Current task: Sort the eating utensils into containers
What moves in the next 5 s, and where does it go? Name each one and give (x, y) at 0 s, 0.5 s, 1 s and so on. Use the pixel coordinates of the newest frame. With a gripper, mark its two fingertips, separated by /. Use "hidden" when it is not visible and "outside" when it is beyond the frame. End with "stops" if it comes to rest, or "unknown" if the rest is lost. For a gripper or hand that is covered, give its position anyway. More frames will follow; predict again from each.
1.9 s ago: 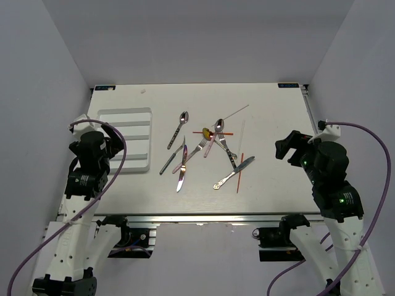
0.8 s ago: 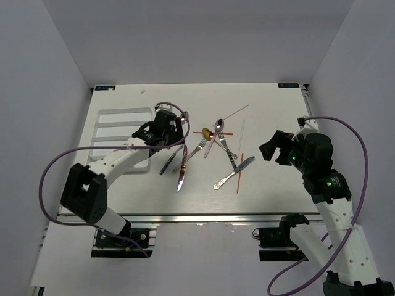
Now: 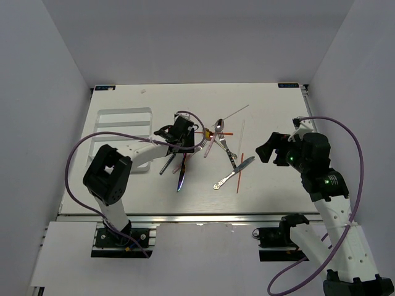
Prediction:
iridescent knife: (182, 168) (182, 168) (182, 168) (182, 170) (181, 168) (144, 141) (131, 143) (123, 152) (116, 160) (118, 161) (119, 161)
robot's left gripper: (179, 148)/(191, 149) (180, 152)/(190, 152) (181, 152)/(189, 151) (183, 153)/(186, 153) (181, 152)/(185, 152) (145, 124)/(148, 122) (90, 143)/(91, 139) (90, 154)/(90, 151) (95, 163)/(94, 159) (97, 170)/(97, 153) (105, 134)/(114, 116)
robot's right gripper: (257, 148)/(275, 150) (257, 149)/(275, 150) (256, 150)/(274, 150) (256, 150)/(274, 150) (256, 150)/(274, 150) (256, 150)/(274, 150) (253, 152)/(270, 151) (248, 155)/(265, 152) (248, 155)/(266, 152) (248, 155)/(265, 152) (235, 160)/(254, 161)

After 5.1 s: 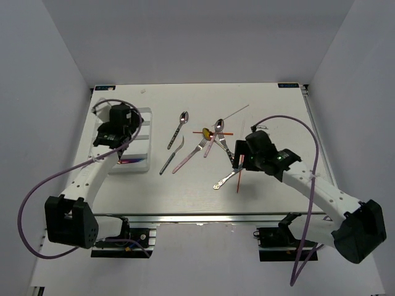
ornate silver knife: (235, 173) (235, 173) (235, 173) (235, 175) (208, 163) (189, 158) (184, 157) (124, 154) (120, 158) (122, 165) (122, 165)
robot's left gripper: (121, 133)/(135, 118) (124, 151)/(144, 144) (120, 151)/(141, 144) (121, 151)/(142, 145) (155, 142)/(172, 137) (176, 143)/(183, 139) (180, 143)/(180, 143) (109, 149)/(109, 149) (103, 155)/(103, 155) (106, 167)/(108, 149) (110, 141)/(123, 127)
robot's right gripper: (233, 163)/(252, 165) (229, 168)/(245, 175) (226, 172)/(236, 177) (233, 177)/(233, 177) (205, 164)/(206, 164) (189, 163)/(190, 162) (184, 161)/(186, 160) (205, 145)/(225, 141) (209, 148)/(229, 144) (204, 151)/(223, 147) (207, 144)/(226, 146)

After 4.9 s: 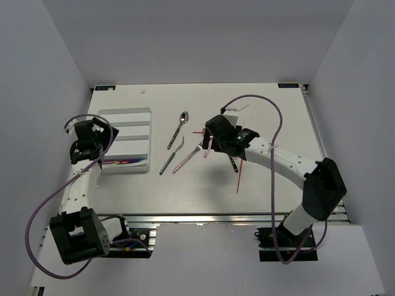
black-handled fork: (228, 153) (228, 153) (228, 153) (228, 153) (228, 153) (228, 150) (197, 147) (183, 146) (138, 144) (123, 143) (120, 146)
robot's left gripper: (106, 146)/(116, 130) (121, 144)/(140, 137) (123, 145)/(142, 139) (124, 146)/(143, 140) (125, 146)/(144, 140) (137, 142)/(154, 136) (182, 138)/(193, 134) (187, 135)/(187, 135) (126, 132)/(126, 132) (111, 137)/(111, 137) (110, 146)/(110, 138)
robot's right gripper: (207, 143)/(226, 145) (211, 149)/(227, 150) (227, 146)/(235, 144) (225, 151)/(231, 149) (227, 152)/(230, 151) (225, 148)/(227, 148) (195, 146)/(196, 146) (182, 148)/(183, 147) (204, 134)/(220, 132) (203, 145)/(218, 142) (200, 149)/(214, 146)

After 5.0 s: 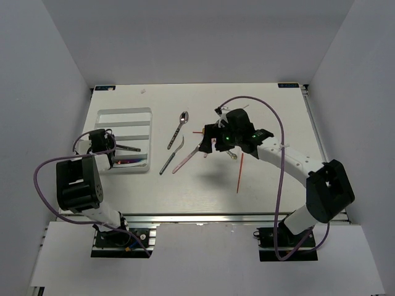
green-handled fork: (173, 155) (173, 155) (173, 155) (176, 157) (177, 155) (179, 154) (166, 144) (156, 147) (122, 144) (119, 148) (116, 149)
robot's left gripper: (110, 146)/(110, 137) (101, 125)/(108, 107) (101, 147)/(116, 133) (101, 146)/(116, 133) (102, 145)/(118, 132) (143, 137)/(153, 132) (160, 133)/(166, 133) (161, 127)/(161, 127) (106, 139)/(106, 139) (102, 150)/(104, 133) (95, 132)/(103, 114)
robot's right gripper: (199, 149)/(214, 146) (176, 140)/(194, 140) (164, 155)/(177, 155) (171, 157)/(176, 157) (177, 156)/(177, 156) (178, 150)/(178, 150) (167, 150)/(167, 150) (165, 149)/(166, 148) (203, 130)/(215, 134) (204, 139)/(218, 142) (186, 148)/(203, 150)

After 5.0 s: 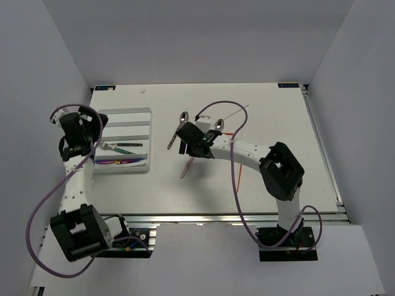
pink-handled fork: (193, 157) (191, 156) (181, 156) (168, 142) (158, 144) (128, 141) (120, 144) stops
robot's left gripper: (95, 133)/(105, 116) (109, 144)/(122, 130) (150, 145)/(160, 138) (164, 143)/(169, 139) (165, 136)/(165, 136) (116, 133)/(116, 133) (111, 144)/(112, 130) (105, 134)/(112, 117) (104, 142)/(115, 127) (90, 139)/(101, 121) (85, 135)/(96, 117)
robot's right gripper: (185, 150)/(202, 152) (186, 159)/(191, 160) (177, 148)/(177, 148) (168, 146)/(169, 146) (165, 149)/(165, 148) (194, 132)/(208, 131) (203, 136)/(217, 135) (208, 135)/(222, 137) (207, 147)/(216, 148) stops

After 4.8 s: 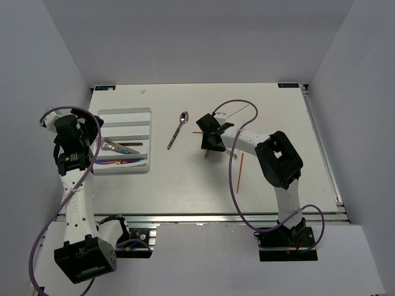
pink-handled spoon: (214, 138) (213, 137) (216, 133) (199, 126) (189, 124) (136, 115) (120, 122) (122, 131) stops
robot's left gripper: (85, 135)/(96, 117) (91, 137)/(102, 120) (111, 131)/(122, 118) (179, 129)/(190, 124) (191, 121)/(192, 121) (136, 110)/(136, 109) (117, 120)/(118, 119) (117, 129)/(118, 117) (161, 82)/(177, 76) (173, 122)/(189, 125) (173, 135)/(182, 137)
robot's right gripper: (207, 147)/(218, 148) (209, 145)/(213, 146) (215, 144)/(216, 144) (200, 132)/(202, 132) (190, 137)/(191, 136) (214, 122)/(230, 121) (219, 128)/(236, 127) (216, 132)/(233, 131) (222, 131)/(239, 130) stops

